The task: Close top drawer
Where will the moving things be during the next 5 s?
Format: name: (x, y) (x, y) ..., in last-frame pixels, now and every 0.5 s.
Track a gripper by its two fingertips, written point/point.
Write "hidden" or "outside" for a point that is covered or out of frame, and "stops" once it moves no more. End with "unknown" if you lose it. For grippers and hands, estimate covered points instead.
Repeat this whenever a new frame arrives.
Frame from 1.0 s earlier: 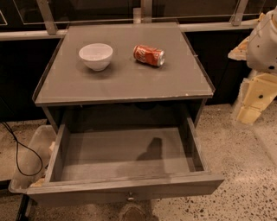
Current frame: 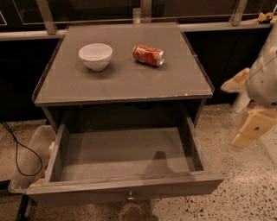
gray wooden drawer: (126, 159) (126, 159) (126, 159) (126, 159) (126, 159) (126, 159) (126, 159) (126, 158) (126, 156) (126, 153) (126, 150)
robot gripper with yellow fingers: (221, 88)/(234, 147) (214, 129)/(220, 157) (217, 139)/(217, 148) (201, 164)/(202, 172) (186, 189)/(187, 195) (185, 189)/(187, 195) (180, 190)/(182, 196) (176, 190)/(178, 196) (172, 190)/(174, 196) (173, 183)/(176, 205) (175, 176)/(177, 214)

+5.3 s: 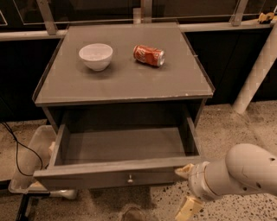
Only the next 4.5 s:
gray wooden drawer: (126, 148) (126, 138) (126, 135) (126, 135) (126, 135) (126, 133) (126, 131) (126, 131) (125, 128) (125, 124)
robot gripper with yellow fingers: (175, 171)/(178, 219) (164, 146)/(161, 177) (160, 135)/(158, 150) (160, 138)/(160, 141) (161, 150)/(161, 155) (156, 147)/(156, 151) (155, 146)/(155, 149) (156, 146)/(156, 150) (158, 135)/(157, 161) (161, 124)/(159, 172)

